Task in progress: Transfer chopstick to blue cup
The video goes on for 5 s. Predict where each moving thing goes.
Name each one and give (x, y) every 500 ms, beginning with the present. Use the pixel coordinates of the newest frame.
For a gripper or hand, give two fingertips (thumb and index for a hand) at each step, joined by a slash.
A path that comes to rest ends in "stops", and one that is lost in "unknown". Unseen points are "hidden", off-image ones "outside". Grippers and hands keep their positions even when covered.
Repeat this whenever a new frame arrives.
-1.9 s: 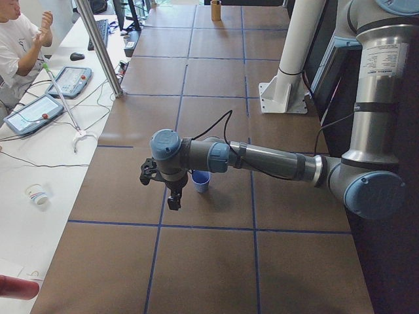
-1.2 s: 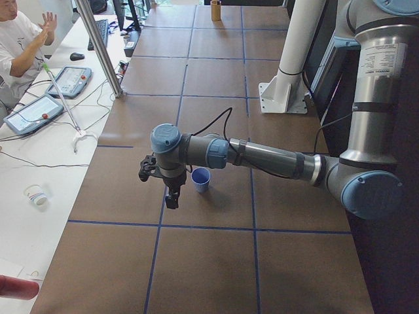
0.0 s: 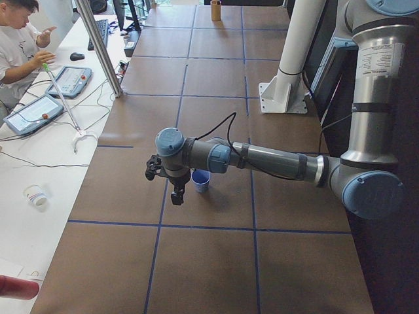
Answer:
blue cup: (201, 181) (201, 181) (201, 181) (201, 181) (197, 142) (208, 101) (213, 90) stops
hand on the left: (49, 54)/(56, 56) (39, 44)/(46, 44) (29, 33)/(37, 32) (19, 23)/(28, 20) (19, 23)/(29, 19) (16, 23)/(26, 19) (25, 26)/(37, 22) (40, 30)/(52, 25) (45, 31)/(56, 25) (39, 29)/(49, 24) (18, 19)/(27, 11)
hand on the right: (46, 32)/(56, 27) (49, 32)/(58, 28) (51, 32)/(61, 29) (54, 32)/(63, 30) (54, 32)/(64, 30) (53, 31)/(62, 29) (52, 31)/(60, 29) (50, 31)/(58, 30) (49, 30)/(57, 28) (49, 27)/(56, 25) (48, 26)/(54, 23)
robot's left gripper: (181, 202)/(187, 181) (188, 194)/(193, 175) (198, 198)/(202, 180) (200, 191)/(202, 183) (197, 144)/(197, 144) (212, 98)/(212, 97) (216, 91)/(216, 91) (215, 92)/(215, 92) (216, 94)/(215, 90) (214, 94)/(212, 83) (208, 89)/(207, 77)
robot's right gripper: (219, 5)/(218, 1) (219, 5)/(217, 1) (218, 5)/(217, 1) (218, 5)/(217, 1) (218, 5)/(217, 1) (218, 5)/(217, 1) (218, 6)/(217, 2) (218, 6)/(217, 2) (218, 6)/(217, 3) (217, 5)/outside outside

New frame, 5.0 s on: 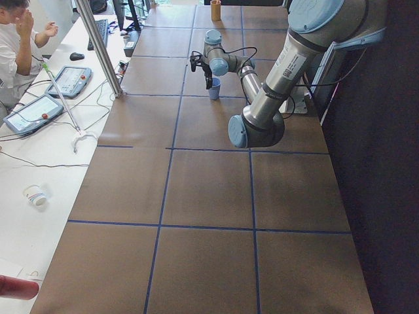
pink chopstick: hidden hidden hidden hidden hidden hidden hidden (209, 4) (204, 3) (197, 2) (197, 15)
hand on the left: (18, 19)/(27, 11) (19, 20)/(27, 13) (20, 22)/(28, 15) (21, 23)/(28, 18) (21, 23)/(28, 18) (20, 23)/(28, 19) (21, 23)/(28, 20) (21, 22)/(29, 20) (20, 21)/(27, 19) (18, 20)/(25, 18) (15, 20)/(24, 18)
robot's left gripper: (208, 89)/(207, 77) (205, 90)/(203, 77) (205, 92)/(203, 79) (205, 94)/(203, 81) (205, 93)/(203, 80) (205, 93)/(203, 79) (205, 92)/(203, 78) (206, 91)/(203, 77) (205, 92)/(203, 78) (201, 93)/(199, 79) (188, 102)/(188, 88)

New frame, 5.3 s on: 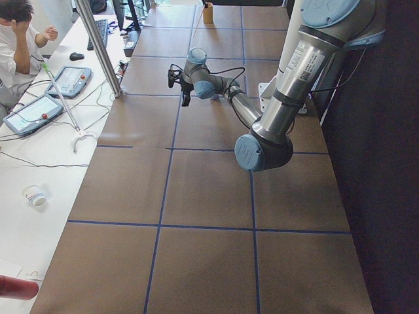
pink chopstick: (198, 23) (204, 37) (211, 51) (215, 63) (217, 69) (217, 72) (218, 75) stops
hand on the left: (14, 21)/(23, 18) (19, 22)/(27, 17) (25, 23)/(30, 16) (29, 24)/(34, 16) (29, 25)/(35, 16) (23, 25)/(30, 17) (17, 24)/(26, 17) (13, 24)/(23, 18) (14, 24)/(24, 18) (17, 26)/(28, 21) (39, 35)/(50, 35)
robot's left gripper: (184, 106)/(184, 92) (176, 114)/(177, 100) (174, 120)/(176, 106) (175, 122)/(176, 108) (175, 123)/(176, 108) (175, 121)/(176, 107) (174, 123)/(176, 109) (165, 146)/(171, 132) (151, 178)/(162, 160) (151, 198)/(163, 178) (155, 199)/(167, 178)
robot's right gripper: (207, 9)/(206, 9) (213, 26)/(212, 26) (223, 43)/(222, 42) (226, 49)/(225, 49) (226, 58)/(225, 58) (228, 62)/(222, 60) (223, 54)/(214, 49) (206, 26)/(202, 19) (201, 6)/outside outside outside

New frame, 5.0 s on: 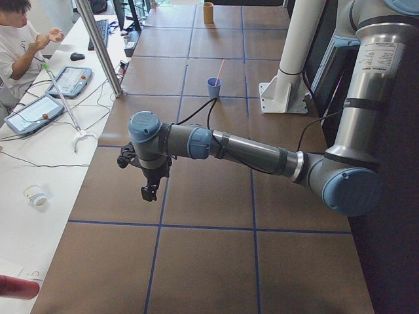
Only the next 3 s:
hand on the left: (39, 35)/(50, 35) (20, 28)/(35, 24) (11, 24)/(26, 18) (22, 24)/(31, 21) (26, 28)/(33, 26) (27, 32)/(34, 31) (27, 35)/(34, 33)
hand on the right: (52, 31)/(60, 29) (49, 30)/(55, 29) (47, 30)/(52, 28) (46, 29)/(51, 27) (34, 16)/(37, 12) (26, 7)/(29, 2) (26, 6)/(29, 1)
robot's left gripper: (155, 199)/(167, 178) (160, 198)/(170, 177) (170, 201)/(177, 180) (177, 211)/(183, 189) (177, 210)/(183, 188) (176, 207)/(182, 185) (174, 205)/(181, 183)

